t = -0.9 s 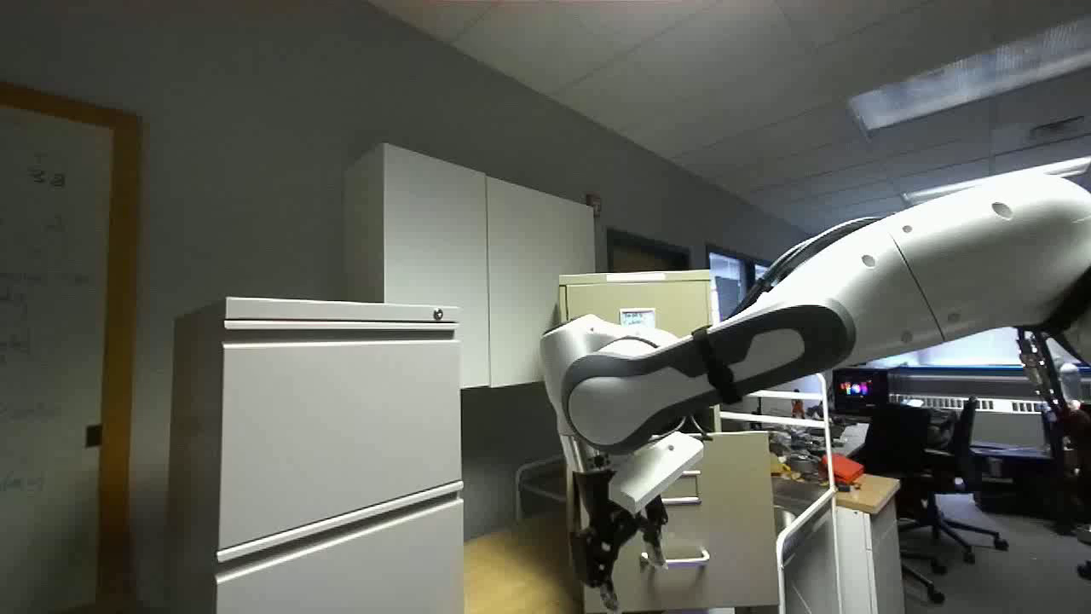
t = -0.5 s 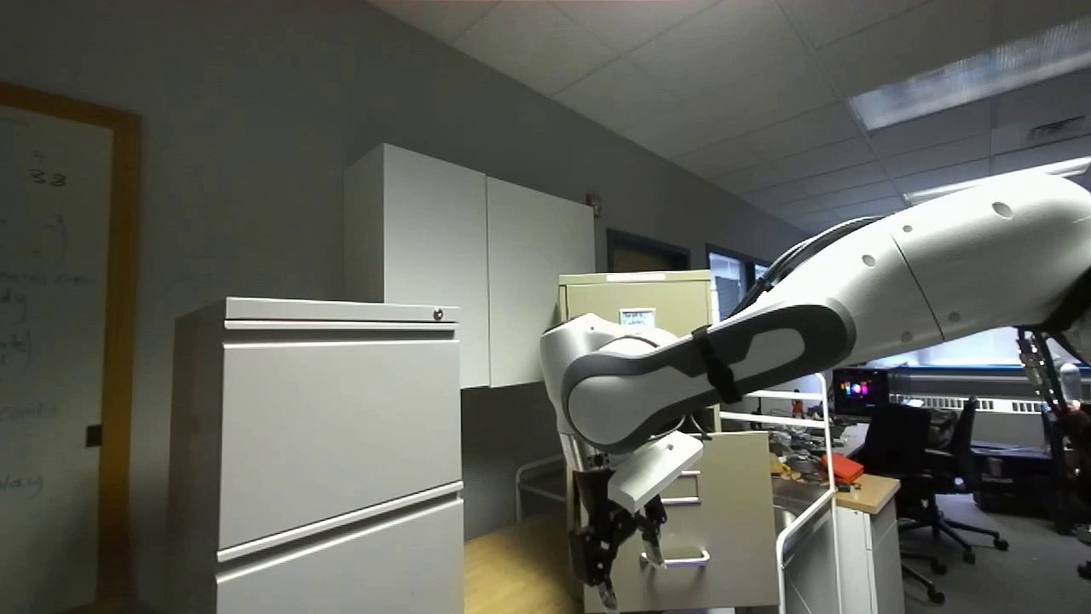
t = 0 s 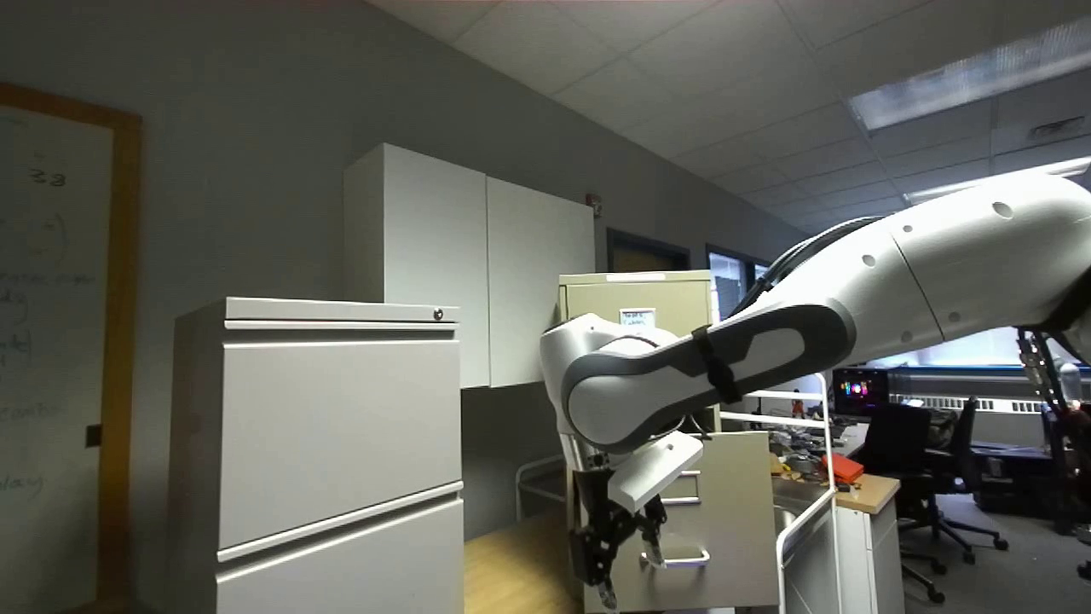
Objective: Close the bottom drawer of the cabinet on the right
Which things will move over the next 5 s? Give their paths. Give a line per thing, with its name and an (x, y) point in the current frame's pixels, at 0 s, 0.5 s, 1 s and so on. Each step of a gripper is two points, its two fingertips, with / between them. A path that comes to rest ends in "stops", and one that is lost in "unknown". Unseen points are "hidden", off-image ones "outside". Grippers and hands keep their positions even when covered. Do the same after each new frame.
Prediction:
beige filing cabinet drawer: (675, 517) (675, 517) (675, 517) (675, 516) (672, 510) (659, 494) (655, 486) stops
gripper: (655, 559)/(614, 599) (659, 550)/(620, 592) (654, 507)/(632, 541) (631, 525)/(626, 531) (625, 480)/(625, 480) (636, 459)/(636, 460) (633, 454)/(633, 455) (631, 452)/(631, 453) (631, 452)/(631, 452) (615, 452)/(615, 452) (599, 458)/(598, 458)

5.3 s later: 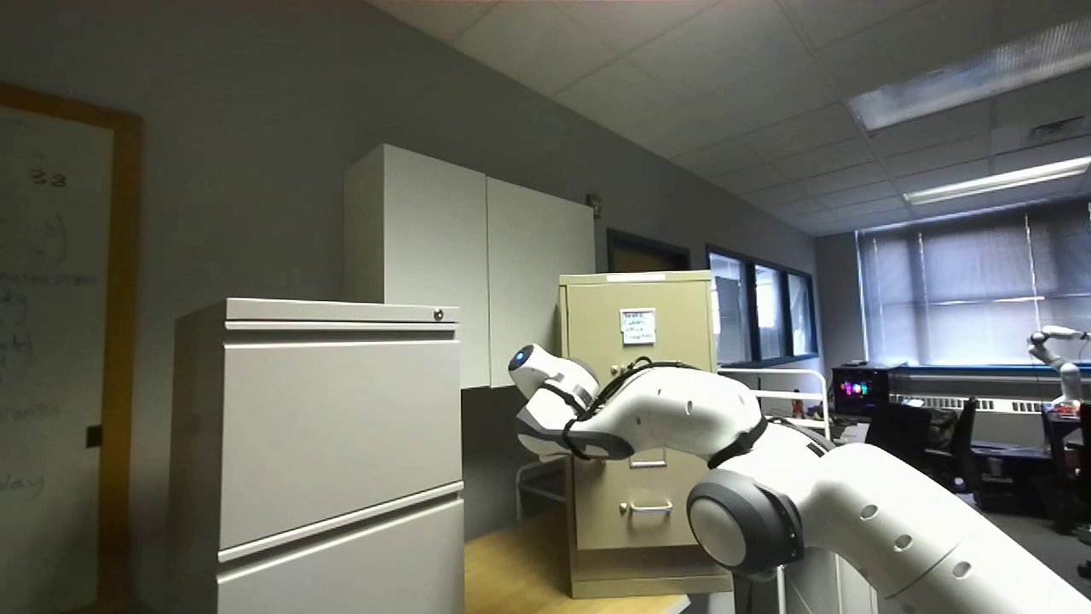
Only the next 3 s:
gripper: (607, 454)/(606, 455) (624, 442)/(624, 442) (634, 434)/(633, 434) (609, 453)/(609, 453) (586, 463)/(585, 463) (592, 461)/(592, 461) (604, 454)/(604, 454)

